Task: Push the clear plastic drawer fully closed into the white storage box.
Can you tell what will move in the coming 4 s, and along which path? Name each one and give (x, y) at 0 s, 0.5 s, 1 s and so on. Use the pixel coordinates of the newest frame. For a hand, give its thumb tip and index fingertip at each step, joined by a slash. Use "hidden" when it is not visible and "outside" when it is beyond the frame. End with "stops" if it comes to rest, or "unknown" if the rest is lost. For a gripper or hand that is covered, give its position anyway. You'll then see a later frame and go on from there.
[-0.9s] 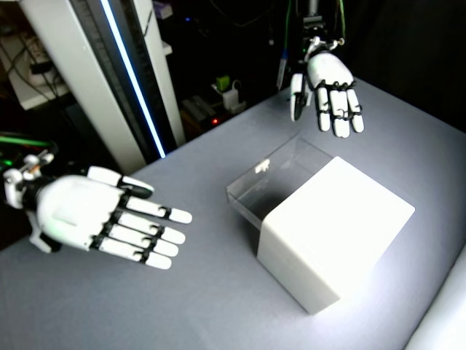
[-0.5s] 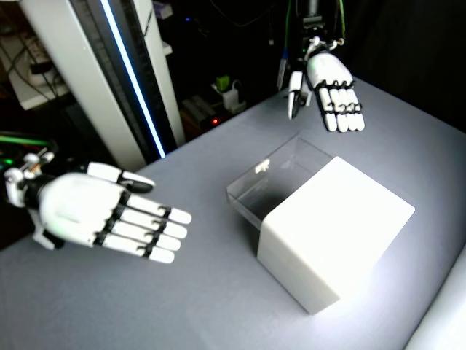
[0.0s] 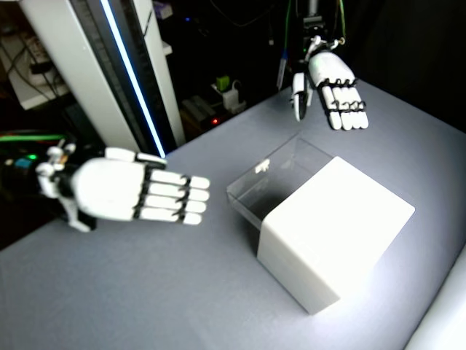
clear plastic drawer: (293, 197) (293, 197) (293, 197) (298, 200) (310, 209) (318, 215) (326, 222) stops
left robot hand: (166, 163)/(209, 184) (187, 146)/(236, 157) (208, 132)/(259, 135) (216, 134)/(266, 139) (222, 144)/(278, 148) (229, 148)/(285, 153) (236, 153)/(293, 158) (195, 146)/(251, 152) (163, 140)/(218, 147)
right robot hand: (299, 120)/(336, 129) (307, 119)/(343, 125) (312, 118)/(348, 121) (309, 114)/(349, 120) (315, 116)/(350, 120) (315, 116)/(351, 119) (315, 116)/(352, 119) (317, 112)/(353, 113) (319, 109)/(354, 108)

